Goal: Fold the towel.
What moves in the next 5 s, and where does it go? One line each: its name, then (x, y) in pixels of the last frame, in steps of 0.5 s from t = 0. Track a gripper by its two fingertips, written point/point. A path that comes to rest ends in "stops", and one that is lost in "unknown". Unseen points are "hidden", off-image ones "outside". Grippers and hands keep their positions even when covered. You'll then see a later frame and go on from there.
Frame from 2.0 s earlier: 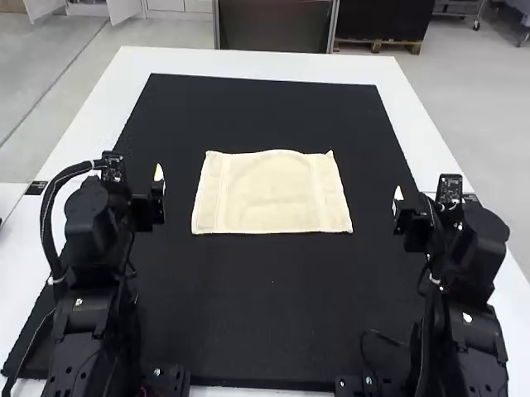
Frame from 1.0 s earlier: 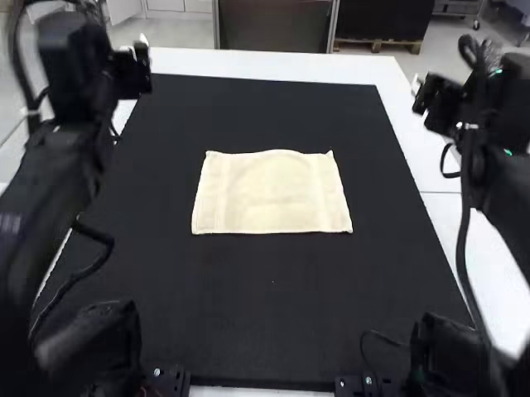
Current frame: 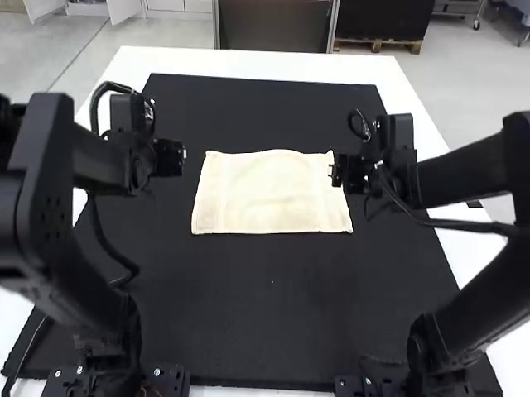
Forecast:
robot's left gripper: (148, 150)/(182, 147) (171, 145)/(201, 144) (188, 159)/(216, 159) (191, 157)/(217, 158) (190, 158)/(216, 160) (192, 156)/(217, 158) (194, 163)/(212, 165) (194, 163)/(203, 163) (193, 162)/(208, 163) (192, 162)/(210, 162) (195, 152)/(217, 152)
robot's right gripper: (330, 165)/(360, 162) (323, 169)/(350, 167) (327, 166)/(353, 165) (323, 169)/(348, 167) (322, 165)/(346, 163) (323, 160)/(346, 159) stops

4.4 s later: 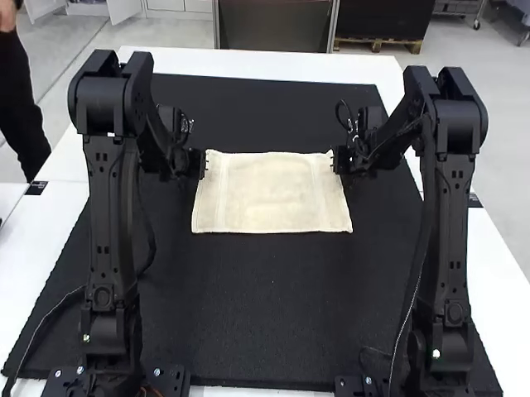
robot's left gripper: (193, 162)/(208, 163) (195, 158)/(216, 157) (196, 146)/(220, 146) (204, 163)/(213, 163) (211, 154)/(211, 154) (207, 158)/(207, 158) (203, 149)/(203, 149) (201, 145)/(201, 145) (200, 145)/(200, 145) (198, 153)/(198, 153) (197, 173)/(197, 173)
robot's right gripper: (331, 159)/(344, 158) (331, 159)/(344, 158) (331, 159)/(344, 158) (334, 159)/(334, 159) (333, 159)/(333, 159) (331, 158)/(331, 158) (336, 152)/(336, 152) (343, 144)/(343, 144) (347, 149)/(347, 149) (349, 159)/(349, 159) (352, 180)/(352, 180)

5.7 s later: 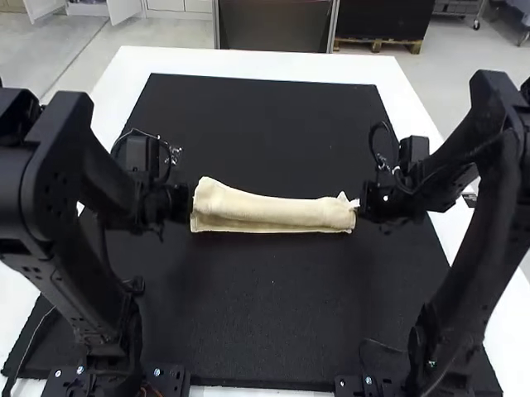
robot's left gripper: (194, 197)/(194, 197) (193, 206)/(193, 206) (179, 206)/(202, 209) (160, 199)/(191, 200) (157, 196)/(188, 196) (157, 195)/(188, 195) (156, 192)/(188, 192) (147, 185)/(179, 181) (136, 184)/(169, 178) (131, 188)/(164, 181) (130, 183)/(164, 176)
robot's right gripper: (353, 201)/(353, 201) (351, 207)/(351, 207) (349, 205)/(359, 206) (341, 203)/(363, 206) (338, 202)/(361, 206) (332, 200)/(353, 203) (331, 200)/(352, 202) (334, 206)/(348, 208) (342, 210)/(342, 210) (341, 194)/(341, 194) (308, 186)/(308, 186)

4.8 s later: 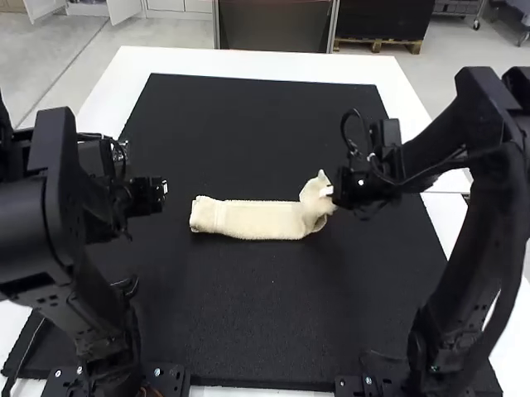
cream towel: (264, 214) (254, 213) (247, 212) (240, 211) (234, 211) (233, 213) (232, 217) stops
robot's left gripper: (132, 189)/(165, 182) (127, 185)/(161, 177) (120, 186)/(154, 177) stops
robot's right gripper: (323, 190)/(323, 190) (289, 182)/(289, 182) (257, 184)/(257, 184) (235, 182)/(235, 182) (221, 185)/(221, 185) (218, 190)/(218, 190) (208, 186)/(220, 184) (214, 184)/(214, 184) (223, 183)/(223, 183) (222, 198)/(222, 198) (217, 223)/(217, 223)

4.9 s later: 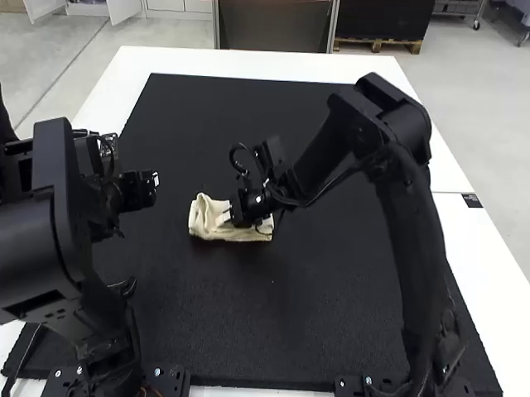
robot's left gripper: (122, 183)/(156, 174) (120, 173)/(155, 165) (115, 146)/(150, 136) (101, 54)/(140, 43) outside outside (81, 11)/(132, 5) (100, 47)/(154, 59) (118, 108)/(165, 121) (125, 162)/(168, 167) (125, 168)/(168, 172)
robot's right gripper: (217, 217)/(217, 217) (216, 224)/(216, 224) (222, 137)/(222, 137) outside outside outside (464, 14)/(464, 14) (433, 47)/(478, 28) (399, 126)/(444, 120) (387, 184)/(426, 189) (388, 184)/(426, 189)

